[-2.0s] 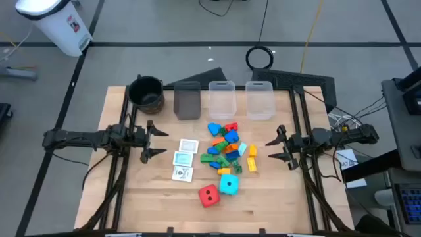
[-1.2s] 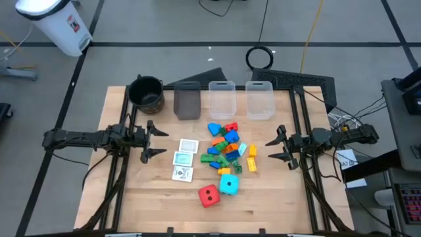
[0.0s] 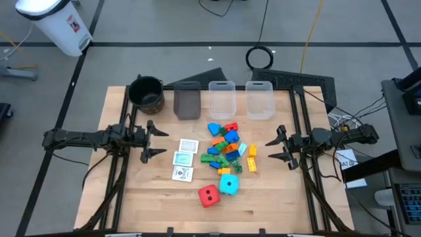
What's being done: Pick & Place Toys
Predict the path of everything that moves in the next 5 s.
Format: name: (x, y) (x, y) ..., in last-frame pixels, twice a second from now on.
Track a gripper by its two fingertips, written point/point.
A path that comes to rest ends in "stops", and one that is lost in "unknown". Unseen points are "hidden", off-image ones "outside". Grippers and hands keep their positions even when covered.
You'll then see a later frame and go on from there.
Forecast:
light blue card deck: (183, 159) (183, 159) (183, 159) (183, 159) (183, 159) (183, 159) (183, 159) (183, 159) (190, 167) (192, 171) (191, 172)
white card deck with spade emblem: (182, 174) (182, 174) (182, 174) (182, 174) (182, 174) (182, 174) (182, 174) (182, 174) (183, 181) (182, 184) (182, 184)
robot's left gripper: (169, 135)/(167, 150) (169, 135)/(167, 150) (169, 135)/(167, 150) (169, 135)/(167, 150) (169, 134)/(167, 149) (167, 130)/(165, 145) (170, 131)/(170, 143) (181, 156)/(181, 168) (188, 165)/(189, 177) (193, 153)/(192, 168) (189, 138)/(192, 151)

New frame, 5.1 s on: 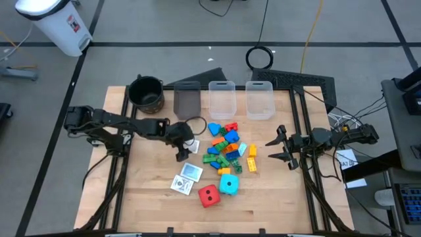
white card deck with grey pattern: (189, 145) (190, 145) (193, 147) (198, 150) (203, 146) (199, 148) (191, 151) (189, 152) (191, 151) (194, 149) (195, 147)
robot's left gripper: (189, 140)/(192, 152) (188, 137)/(189, 150) (189, 144)/(187, 156) (192, 143)/(189, 155) (204, 136)/(202, 147) (196, 142)/(197, 152) (183, 147)/(189, 156) (188, 141)/(191, 155) (192, 144)/(190, 158) (194, 143)/(191, 158) (194, 140)/(192, 154)

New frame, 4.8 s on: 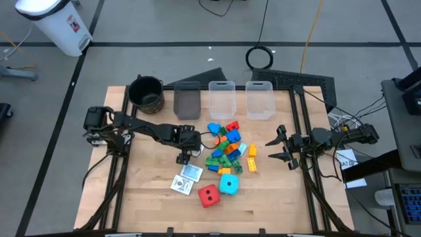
white card deck with grey pattern: (194, 149) (196, 145) (195, 144) (194, 137) (190, 105) (188, 95) (188, 103) stops
robot's left gripper: (194, 140)/(192, 154) (195, 138)/(193, 152) (194, 139)/(194, 153) (195, 137)/(196, 149) (182, 100)/(193, 106) (182, 95)/(192, 98) (182, 99)/(193, 103) (186, 97)/(195, 103) (195, 121)/(197, 130) (194, 166)/(193, 166) (188, 165)/(188, 165)

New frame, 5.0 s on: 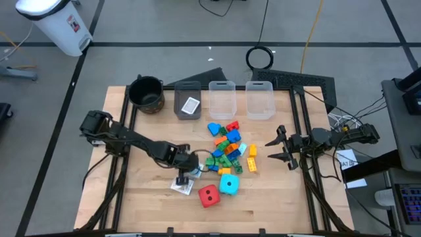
light blue card deck: (193, 169) (191, 163) (189, 157) (188, 156) (189, 156) (188, 156) (189, 151) (189, 132) (190, 104) stops
robot's left gripper: (188, 165)/(188, 165) (186, 155)/(187, 160) (185, 147)/(186, 161) (188, 146)/(189, 157) (189, 149)/(189, 160) (186, 152)/(185, 167) (186, 150)/(187, 162) (184, 119)/(192, 130) (182, 96)/(193, 102) (183, 104)/(193, 110) (183, 103)/(194, 112)

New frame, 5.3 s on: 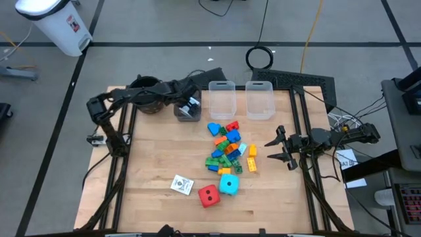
white card deck with spade emblem: (182, 184) (182, 184) (182, 184) (182, 184) hidden hidden hidden hidden (178, 176) stops
robot's left gripper: (183, 97)/(194, 107) (185, 93)/(195, 105) (191, 112)/(195, 129) (186, 170)/(184, 189) (182, 175)/(182, 192) (179, 162)/(182, 179) (179, 160)/(178, 178) (175, 162)/(175, 179) (174, 163)/(175, 180) stops

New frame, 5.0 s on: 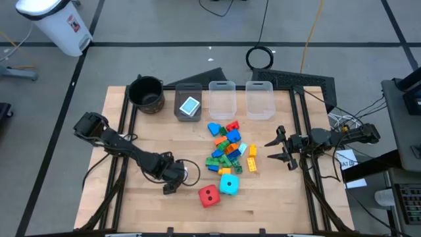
white card deck with spade emblem: (178, 174) (179, 172) (182, 161) (189, 127) (190, 101) (188, 100) (188, 103) stops
robot's left gripper: (175, 166)/(177, 182) (177, 164)/(178, 177) (179, 157)/(183, 169) (186, 120)/(195, 129) (179, 98)/(189, 104) (183, 101)/(193, 106) (182, 101)/(195, 107) (186, 94)/(194, 102) (175, 105)/(181, 116) (172, 121)/(175, 133) (168, 132)/(168, 145)

